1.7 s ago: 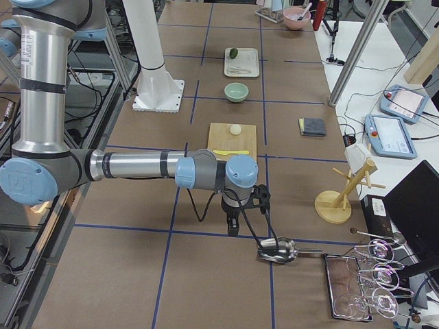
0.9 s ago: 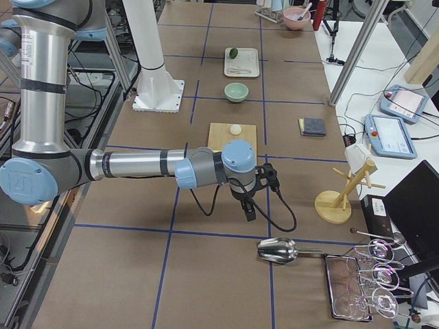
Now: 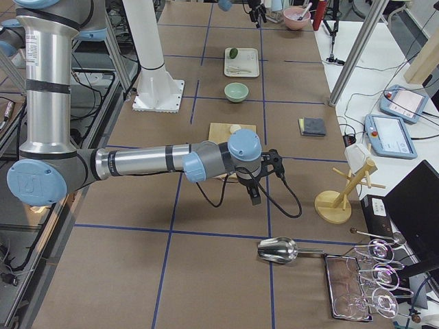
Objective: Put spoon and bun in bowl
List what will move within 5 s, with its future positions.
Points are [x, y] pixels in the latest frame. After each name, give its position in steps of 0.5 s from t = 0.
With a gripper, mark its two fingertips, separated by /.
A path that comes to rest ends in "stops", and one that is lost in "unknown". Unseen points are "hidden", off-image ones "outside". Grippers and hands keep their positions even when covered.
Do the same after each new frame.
white spoon: [239, 70] [239, 70] [239, 70] [239, 70] [239, 70] [239, 69] [239, 73] [240, 81] [242, 85] [244, 88] hidden
robot's left gripper: [263, 23]/[257, 28] [253, 48]/[250, 55] [242, 65]/[241, 72] [241, 69]/[240, 75] [241, 71]/[240, 75] [241, 71]/[241, 73] [244, 74]/[245, 75] [242, 84]/[243, 85] [238, 88]/[240, 90] [238, 75]/[238, 83] [255, 50]/[250, 58]
robot's right gripper: [248, 177]/[255, 200] [247, 178]/[254, 200] [247, 179]/[254, 201] [246, 179]/[253, 201] [246, 179]/[253, 201] [246, 179]/[253, 201] [246, 179]/[253, 201] [246, 179]/[253, 201] [246, 179]/[253, 201] [248, 166]/[257, 187] [251, 139]/[257, 158]

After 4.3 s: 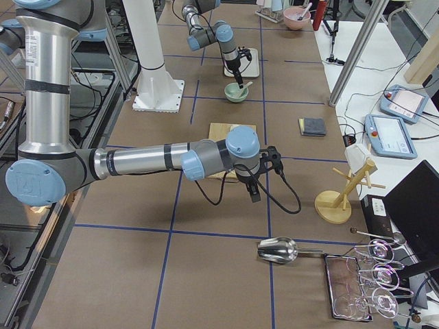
round white bun: [235, 130] [235, 130] [235, 130] [235, 130] [235, 130] [235, 130] [235, 129] [235, 129] [235, 128] [236, 116] [237, 103]
robot's left gripper: [237, 83]/[239, 89] [248, 59]/[245, 68] [262, 31]/[256, 39] [260, 9]/[256, 16] outside/[245, 2] stops
robot's right gripper: [247, 173]/[255, 195] [250, 149]/[257, 169] [253, 122]/[257, 140] [252, 101]/[254, 116] [242, 102]/[244, 115] [242, 116]/[244, 127] [242, 122]/[244, 132] [239, 124]/[241, 133] [239, 127]/[239, 129] [240, 114]/[240, 115] [242, 90]/[242, 91]

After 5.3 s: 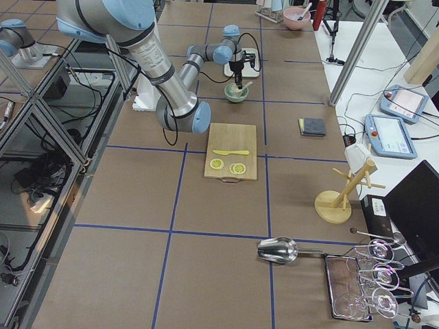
robot's left gripper: outside/[245, 0] outside/[246, 0] outside/[245, 0] outside/[241, 2] outside/[237, 2] outside/[237, 1] stops
robot's right gripper: [240, 88]/[240, 89] [241, 86]/[240, 92] [255, 89]/[257, 99] [269, 121]/[277, 134] [268, 158]/[278, 176] [248, 197]/[256, 219] [226, 219]/[229, 244] [225, 220]/[227, 245] [224, 219]/[227, 244] [224, 219]/[227, 243] [225, 215]/[228, 239]

